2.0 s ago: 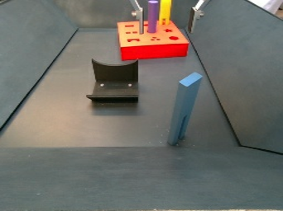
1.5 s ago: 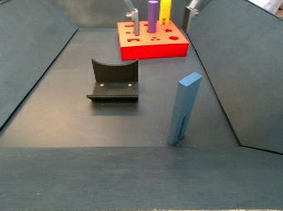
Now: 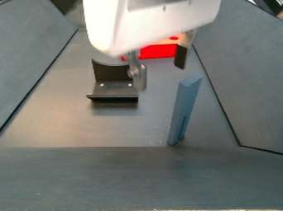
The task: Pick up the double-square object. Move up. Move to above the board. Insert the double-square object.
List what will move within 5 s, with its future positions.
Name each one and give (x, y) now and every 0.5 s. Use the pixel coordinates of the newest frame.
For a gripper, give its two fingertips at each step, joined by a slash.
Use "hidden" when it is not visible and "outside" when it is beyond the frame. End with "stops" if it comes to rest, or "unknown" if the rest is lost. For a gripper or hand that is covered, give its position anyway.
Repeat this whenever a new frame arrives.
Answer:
blue double-square peg: (183, 109) (183, 109) (183, 109) (184, 108) (185, 108) (185, 108) (184, 103) (184, 84) (178, 60) (170, 33) (162, 7)
gripper: (143, 86)/(177, 68) (156, 99)/(189, 78) (166, 107)/(197, 85) (170, 113)/(199, 91) (180, 108)/(194, 98) (180, 108)/(194, 97) (179, 107)/(193, 96) (182, 85)/(198, 75) (171, 57)/(188, 48) (161, 14)/(181, 8) outside

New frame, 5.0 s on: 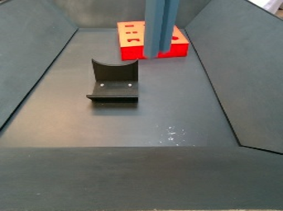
blue double-square peg: (162, 7) hidden hidden hidden hidden hidden hidden hidden hidden hidden (131, 8)

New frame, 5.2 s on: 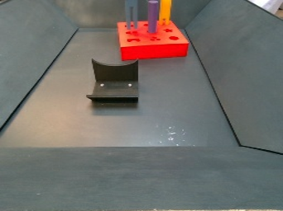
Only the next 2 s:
blue double-square peg: (131, 8) (131, 10) (131, 12) (133, 14) (134, 16)
gripper: outside (120, 0)/outside (122, 1)/(133, 1) (127, 5)/(137, 4) (128, 14)/(139, 13)

